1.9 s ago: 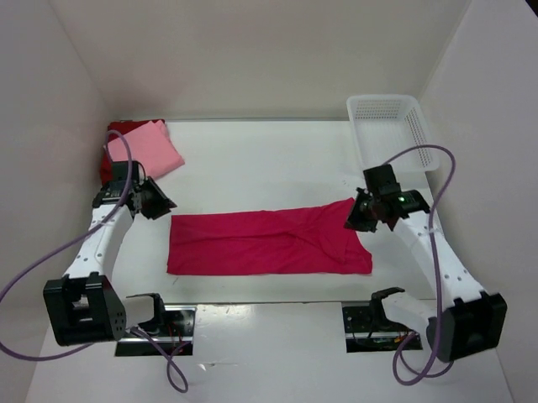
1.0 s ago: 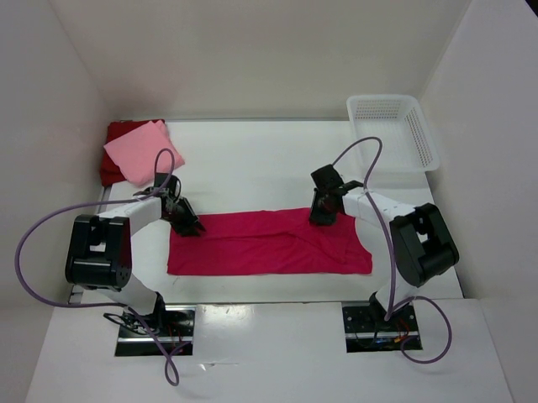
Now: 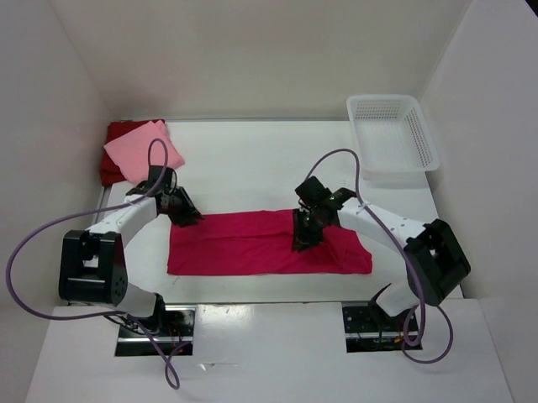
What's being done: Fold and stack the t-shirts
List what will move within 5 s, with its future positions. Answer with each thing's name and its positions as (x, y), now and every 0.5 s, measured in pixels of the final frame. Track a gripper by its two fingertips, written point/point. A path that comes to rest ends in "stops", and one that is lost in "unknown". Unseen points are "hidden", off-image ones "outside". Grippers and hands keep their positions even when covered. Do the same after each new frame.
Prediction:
crimson t-shirt: (273, 241) (273, 241) (273, 241) (273, 241) (273, 241) (268, 238) (248, 211) (239, 198) (239, 198) (240, 195) (242, 190)
robot's left gripper: (198, 221)/(203, 218) (201, 220)/(206, 217) (201, 222)/(206, 218) (202, 223)/(206, 220) (206, 214)/(211, 211) (207, 233)/(212, 229) (191, 226)/(196, 221) (199, 225)/(199, 224) (201, 217)/(201, 217) (200, 215)/(203, 213) (196, 217)/(205, 211)
robot's right gripper: (293, 250)/(297, 250) (302, 241)/(308, 241) (306, 242)/(308, 243) (299, 246)/(299, 246) (295, 249)/(299, 250) (307, 226)/(307, 226) (269, 161)/(269, 161) (264, 135)/(265, 136) (307, 183)/(307, 183) (294, 147)/(295, 147) (273, 193)/(283, 196)

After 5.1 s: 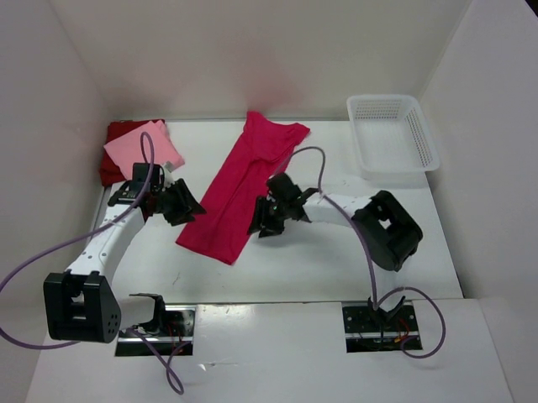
crimson t-shirt: (243, 188) (244, 188) (262, 197) (262, 197) (262, 194) (262, 191) (262, 186) (262, 182) stops
robot's left gripper: (195, 218)/(205, 211) (195, 225)/(206, 218) (216, 250)/(229, 246) (214, 263)/(225, 258) (224, 263)/(224, 263) (221, 265)/(221, 265) (231, 201)/(231, 201) (230, 183)/(233, 180) (235, 203)/(238, 201) (235, 224)/(238, 223) (229, 226)/(234, 223)
robot's right gripper: (249, 232)/(259, 234) (247, 241)/(247, 241) (284, 252)/(293, 257) (282, 266)/(289, 270) (282, 272)/(282, 272) (290, 263)/(290, 263) (297, 201)/(297, 201) (293, 188)/(293, 188) (274, 183)/(274, 183) (258, 201)/(258, 201) (260, 154)/(260, 154)

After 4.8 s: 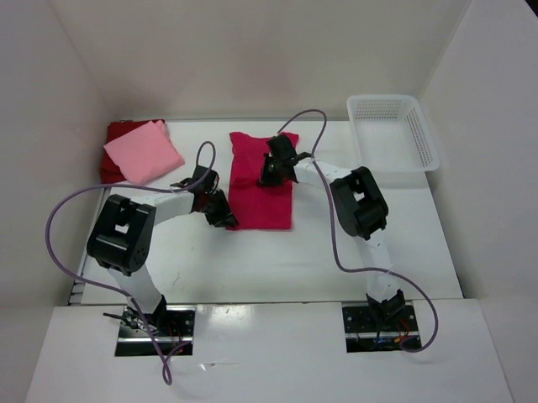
crimson t-shirt: (261, 181) (261, 181) (261, 182) (261, 183) (260, 186) (257, 193) (254, 201) (253, 195) (261, 193) (270, 192) (201, 166)
robot's left gripper: (234, 225)/(237, 223) (221, 218)/(229, 213) (222, 229)/(231, 223) (227, 227)/(228, 226) (225, 238)/(225, 238) (223, 220)/(223, 220) (215, 187)/(215, 187) (202, 177)/(210, 169) (215, 212)/(228, 201) (248, 188)/(248, 188) (181, 102)/(181, 102)
robot's right gripper: (259, 184)/(259, 184) (272, 167)/(272, 167) (283, 217)/(292, 221) (285, 227)/(289, 228) (292, 237)/(292, 237) (294, 217)/(294, 217) (278, 170)/(278, 170) (278, 162)/(287, 166) (281, 187)/(281, 187) (282, 183)/(286, 184) (303, 190)/(308, 193)

